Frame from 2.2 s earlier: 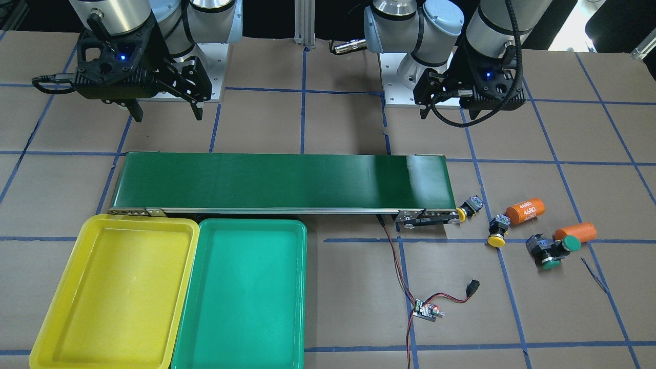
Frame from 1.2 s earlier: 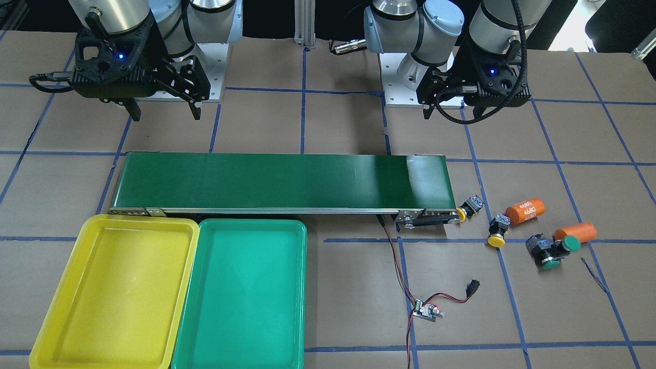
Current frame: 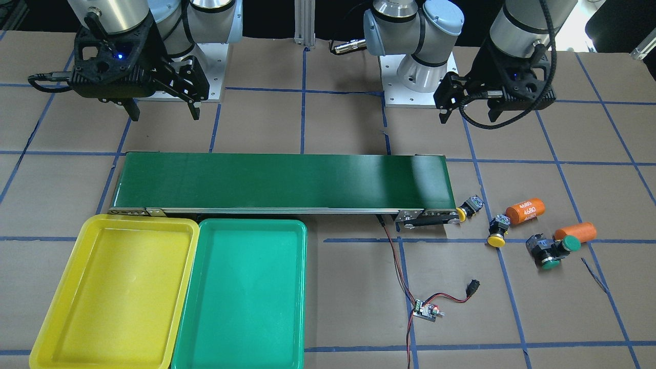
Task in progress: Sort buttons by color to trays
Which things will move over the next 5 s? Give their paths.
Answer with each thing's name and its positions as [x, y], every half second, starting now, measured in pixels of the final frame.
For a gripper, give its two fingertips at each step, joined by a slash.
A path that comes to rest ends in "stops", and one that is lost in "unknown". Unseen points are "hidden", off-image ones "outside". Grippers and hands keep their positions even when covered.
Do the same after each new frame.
robot's left gripper: [489, 120]/[444, 122] [546, 138]/[507, 147] [576, 160]/[544, 171] [557, 191]/[528, 202] [543, 200]/[516, 210] [546, 196]/[518, 207] [546, 196]/[518, 208] [544, 198]/[516, 210] stops

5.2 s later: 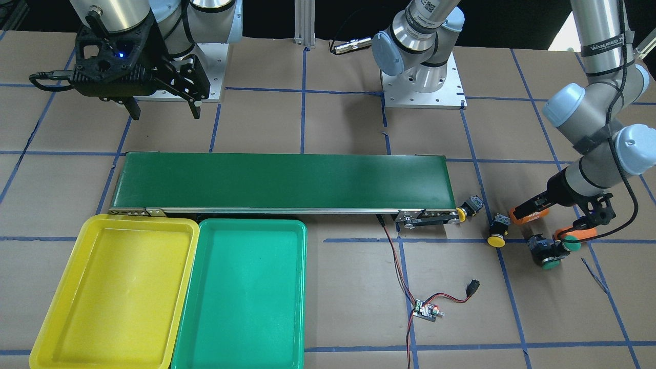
orange cylinder marked 4680: [529, 212] [528, 211] [527, 211] [527, 210] [528, 210] [529, 211] [530, 210] [530, 203] [495, 196] [460, 189] [427, 182]
robot's left gripper: [542, 204]/[515, 216] [541, 205]/[515, 216] [546, 204]/[519, 216] [545, 204]/[518, 216] [549, 201]/[521, 213] [545, 201]/[517, 212] [544, 202]/[518, 212] [544, 195]/[514, 204] [488, 182]/[453, 182] [452, 175]/[420, 173] [453, 174]/[418, 171]

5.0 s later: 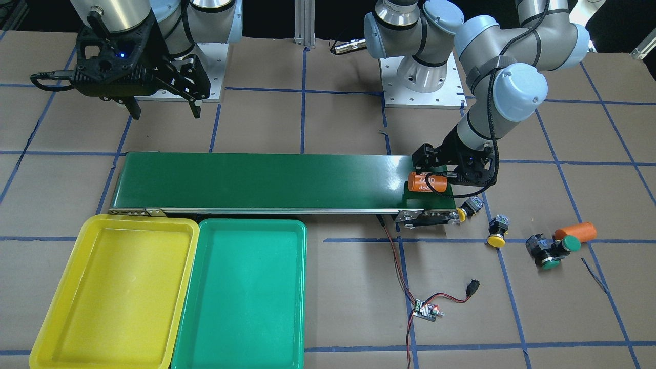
orange cylinder marked 4680: [427, 182] [420, 182] [413, 182] [405, 181] [397, 181] [389, 181] [382, 181] [374, 181] [367, 181] [360, 181] [353, 181]
robot's left gripper: [453, 174]/[418, 171] [479, 169]/[441, 167] [564, 182]/[525, 184] [607, 192]/[573, 196] [605, 209]/[573, 214] [598, 217]/[568, 224] [594, 220]/[566, 227] [592, 223]/[564, 231] stops
robot's right gripper: [196, 115]/[142, 116] [196, 115]/[141, 117] [196, 114]/[142, 116] [196, 113]/[141, 115] [196, 113]/[141, 115] [196, 113]/[141, 114] [192, 105]/[137, 106] [191, 99]/[136, 100] [192, 95]/[138, 96] stops

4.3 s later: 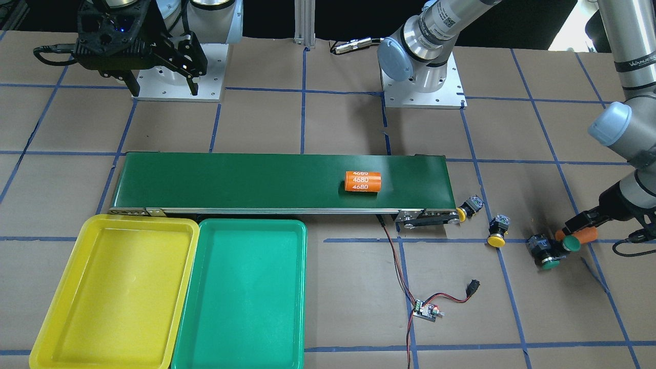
orange cylinder marked 4680: [363, 181] [356, 181] [349, 181] [342, 181] [335, 181] [328, 181] [321, 181] [314, 181] [307, 181] [300, 181] [293, 180]
plain orange cylinder: [576, 236] [576, 236] [576, 236] [575, 226] [574, 213] [572, 201] [513, 187] [440, 173] [430, 174] [420, 174] [411, 174]
robot's left gripper: [591, 225]/[564, 233] [593, 224]/[566, 233] [590, 226]/[564, 234] [589, 227]/[563, 235] [592, 227]/[567, 235] [594, 202]/[566, 208] [526, 179]/[492, 180] [454, 169]/[422, 169] [445, 166]/[411, 166] [456, 168]/[420, 168] [528, 182]/[489, 184]

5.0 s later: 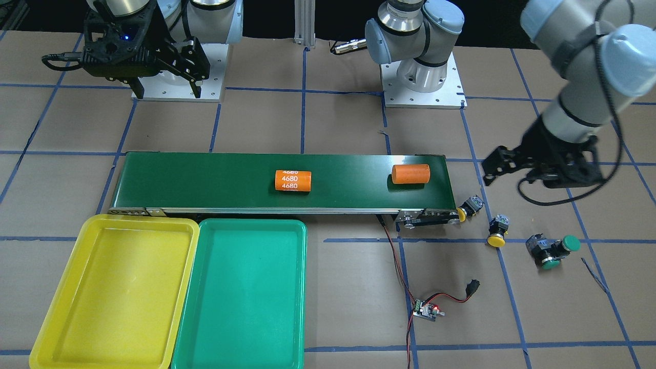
orange cylinder marked 4680: [293, 180] [286, 180] [279, 180] [272, 180] [266, 180] [259, 180] [252, 180] [245, 180] [238, 180] [232, 180] [225, 180]
plain orange cylinder: [411, 174] [404, 174] [397, 174] [391, 174] [385, 174] [379, 174] [372, 174] [365, 174] [359, 176] [353, 178] [347, 180]
green push button: [565, 246] [565, 246] [565, 246] [567, 245] [570, 244] [572, 242] [521, 219] [470, 195] [442, 183] [433, 180] [424, 177]
robot's left gripper: [524, 180]/[484, 182] [587, 214]/[549, 214] [596, 237]/[559, 234] [589, 240]/[555, 237] [573, 242]/[559, 241] [579, 236]/[565, 236] [555, 207]/[540, 206] [475, 182]/[460, 183] [450, 170]/[435, 170] [459, 168]/[429, 169] [519, 176]/[478, 179]

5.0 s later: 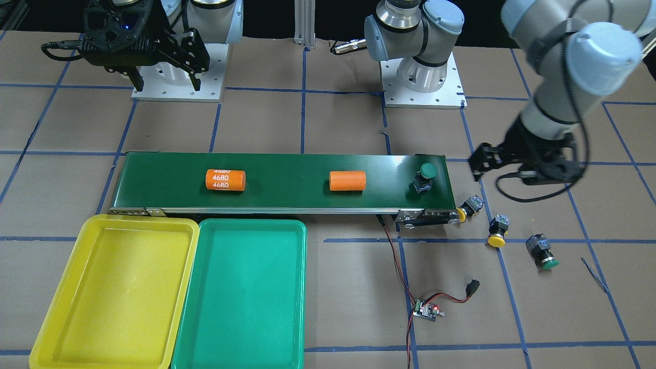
orange cylinder marked 4680: [226, 180] [218, 180] [211, 179] [204, 179] [198, 179] [191, 179] [184, 179] [177, 179] [169, 179] [162, 179] [155, 179]
plain orange cylinder: [347, 180] [341, 179] [334, 178] [327, 178] [321, 178] [314, 178] [307, 178] [300, 178] [293, 178] [286, 178] [280, 178]
green push button: [424, 177] [418, 177] [412, 177] [405, 177] [399, 177] [392, 177] [385, 177] [379, 177] [372, 177] [365, 177] [359, 177]
green push button: [542, 251] [542, 251] [542, 251] [544, 252] [544, 248] [530, 217] [502, 197] [459, 190] [425, 184] [419, 184] [413, 183]
robot's left gripper: [514, 175]/[473, 178] [585, 208]/[544, 208] [575, 230]/[539, 228] [557, 239]/[525, 237] [550, 240]/[538, 240] [549, 206]/[536, 206] [486, 174]/[473, 173] [451, 165]/[437, 164] [452, 175]/[428, 173] [482, 175]/[445, 173] [529, 197]/[492, 189]

